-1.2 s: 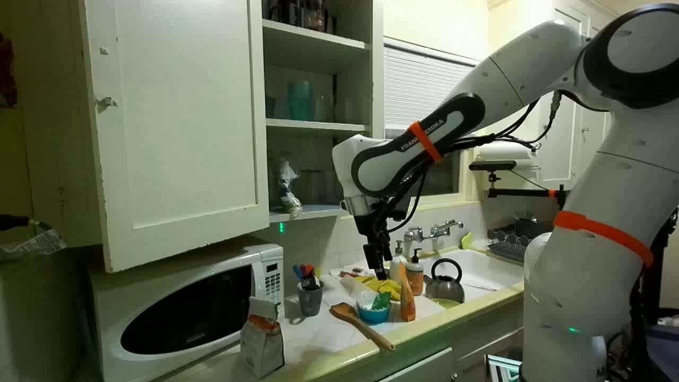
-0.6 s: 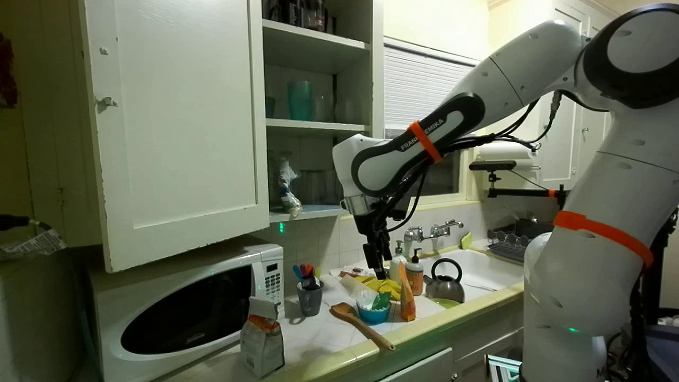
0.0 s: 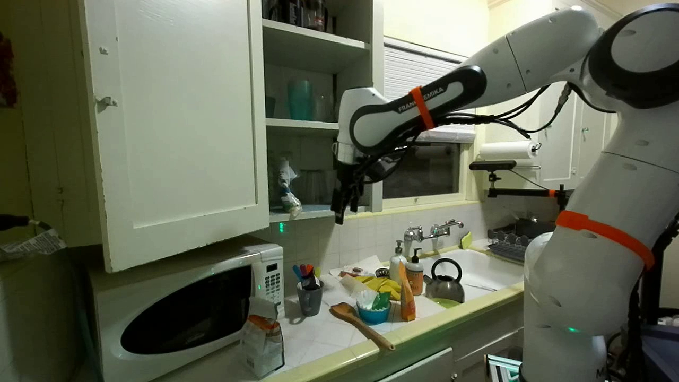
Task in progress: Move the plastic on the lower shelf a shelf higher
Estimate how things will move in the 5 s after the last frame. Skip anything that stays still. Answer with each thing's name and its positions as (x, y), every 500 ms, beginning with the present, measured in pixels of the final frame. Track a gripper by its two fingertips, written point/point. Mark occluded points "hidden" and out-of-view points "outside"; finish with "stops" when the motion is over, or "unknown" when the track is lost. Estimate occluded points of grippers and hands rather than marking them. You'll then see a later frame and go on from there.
small white plastic bag: (290, 191) (290, 191) (290, 191) (290, 191) (290, 191) (291, 191) (297, 190) (324, 178) (346, 144) (349, 103) (348, 86)
gripper: (353, 213)/(340, 225) (337, 186)/(316, 190) (332, 182)/(312, 187) (321, 186)/(301, 190) (307, 189)/(288, 194) (297, 202)/(288, 204) (295, 196)/(294, 196) (317, 188)/(316, 188) (347, 147)/(346, 147) (350, 91)/(350, 91) (350, 85)/(349, 85)

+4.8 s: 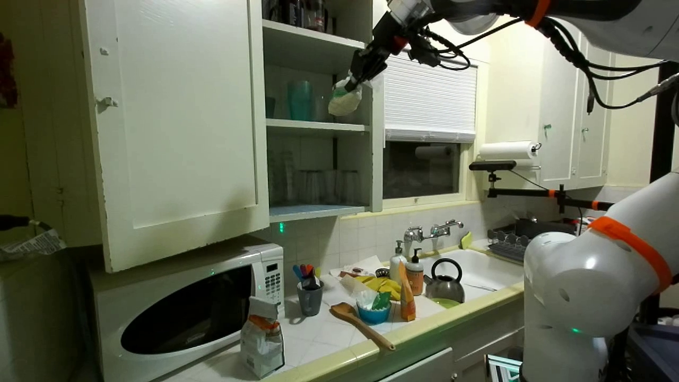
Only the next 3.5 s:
small white plastic bag: (346, 97) (344, 81) (331, 87) (323, 91) (306, 93) (290, 87) (285, 88) (285, 105)
gripper: (348, 92)/(347, 92) (348, 73)/(347, 73) (331, 87)/(331, 88) (323, 90)/(322, 91) (307, 95)/(306, 95) (290, 89)/(290, 89) (286, 89)/(285, 90) (289, 91)/(282, 96)

